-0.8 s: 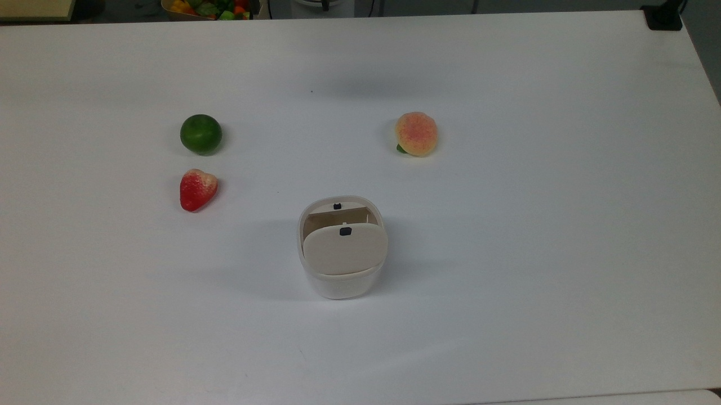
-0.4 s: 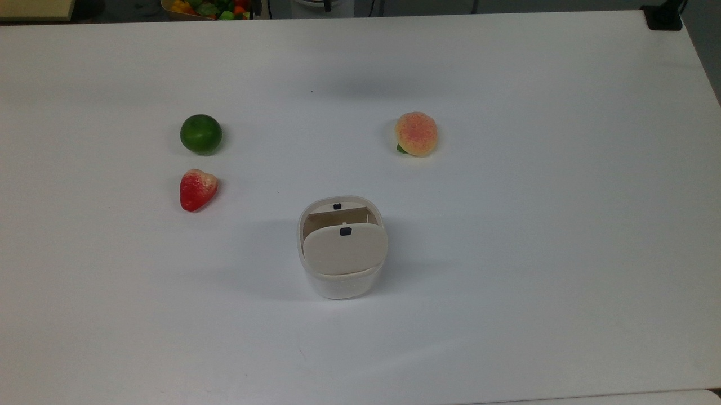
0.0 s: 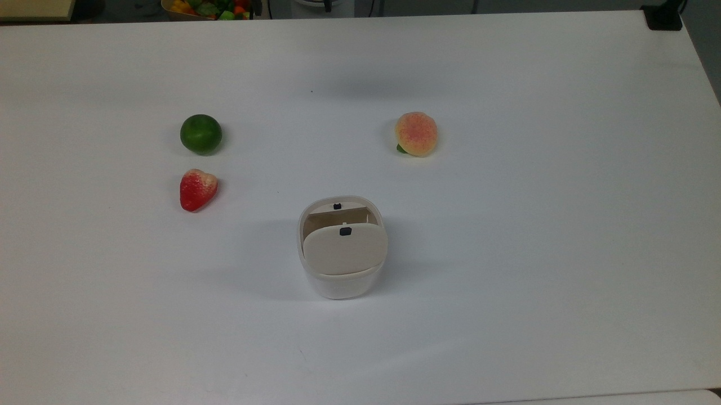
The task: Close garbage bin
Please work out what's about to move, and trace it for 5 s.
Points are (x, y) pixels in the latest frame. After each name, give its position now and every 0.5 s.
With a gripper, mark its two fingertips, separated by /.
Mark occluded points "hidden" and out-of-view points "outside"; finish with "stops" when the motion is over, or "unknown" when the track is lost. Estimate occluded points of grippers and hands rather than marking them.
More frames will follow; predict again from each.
gripper: (262, 12)/(326, 9) (264, 13)/(326, 10) (297, 29)/(306, 28) (299, 52)/(300, 52) (297, 102)/(297, 102) (316, 166)/(317, 166) (321, 218)/(322, 218) (338, 242)/(339, 242) (338, 245)/(339, 245) (338, 240)/(338, 240) (339, 218)/(340, 218)

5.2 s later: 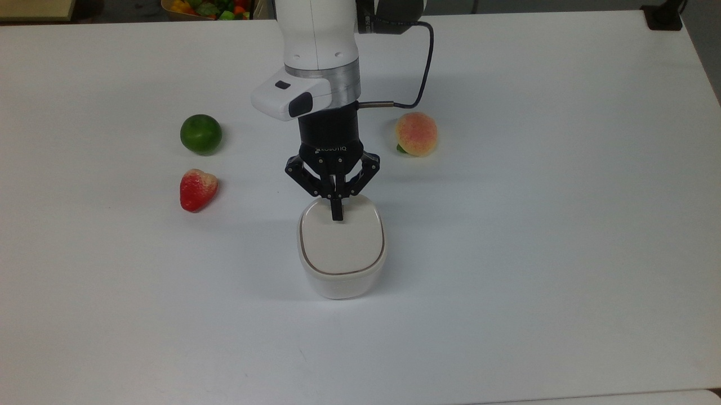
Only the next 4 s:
gripper: (338, 218)/(339, 218) (337, 217)/(337, 217) (337, 216)/(337, 216) (337, 216)/(337, 216) (330, 187)/(332, 187) (294, 103)/(335, 102) (264, 9)/(329, 7) outside (262, 10)/(326, 9)

